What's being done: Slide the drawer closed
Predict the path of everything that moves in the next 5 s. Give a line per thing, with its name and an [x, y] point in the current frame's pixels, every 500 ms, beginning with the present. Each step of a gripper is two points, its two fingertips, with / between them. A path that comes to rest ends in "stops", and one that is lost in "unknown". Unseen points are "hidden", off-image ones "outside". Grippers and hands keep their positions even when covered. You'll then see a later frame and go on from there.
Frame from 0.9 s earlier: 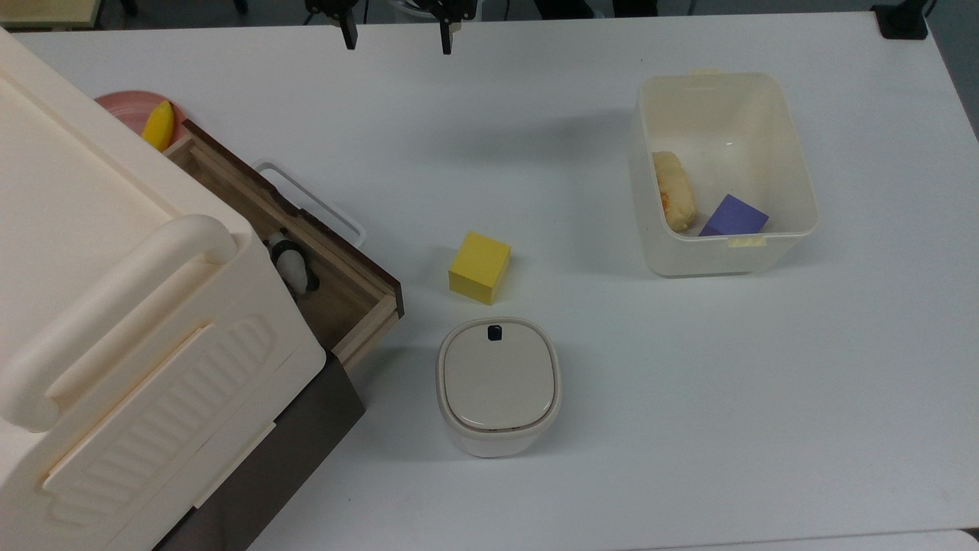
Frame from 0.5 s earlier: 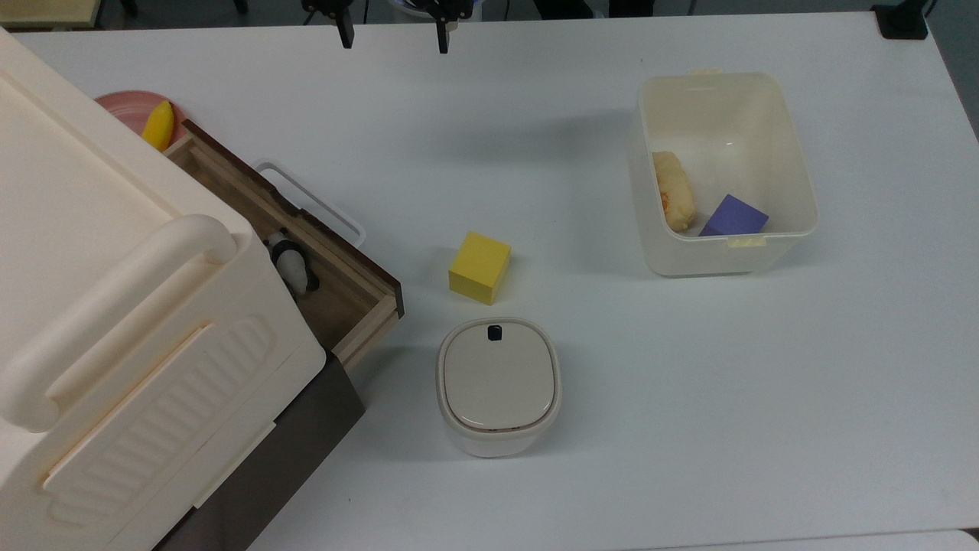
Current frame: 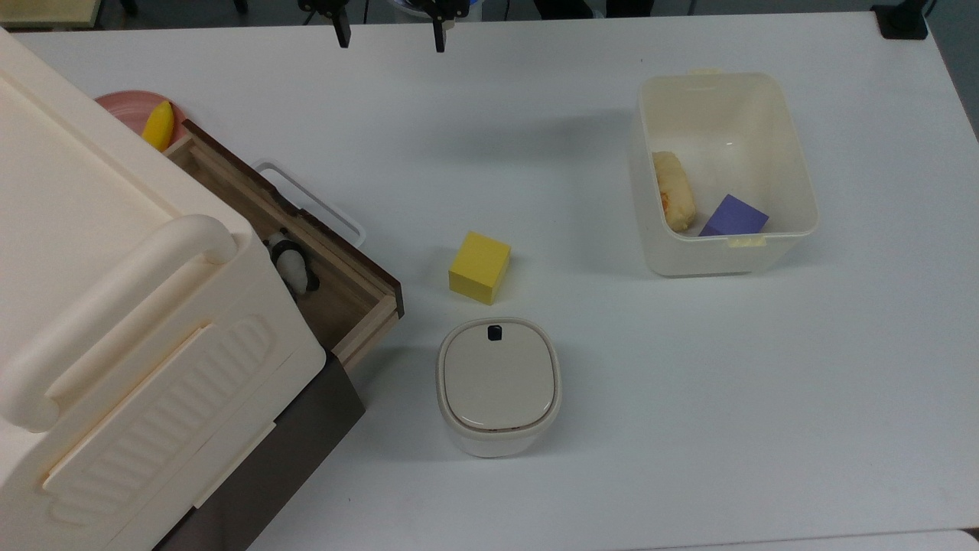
wooden drawer with metal handle: [263, 263] [263, 263] [263, 263] [263, 263] [262, 265] [234, 290] [200, 320] [191, 328] stops
gripper: [351, 42]/[437, 46] [419, 59]/[423, 59] [432, 133]/[433, 134] [392, 190]/[392, 190] [359, 214]/[360, 215] [323, 233]/[323, 233] [286, 267]/[286, 267] [284, 269]/[284, 269] [395, 215]/[407, 219] [385, 116]/[467, 116] [309, 51]/[398, 56]

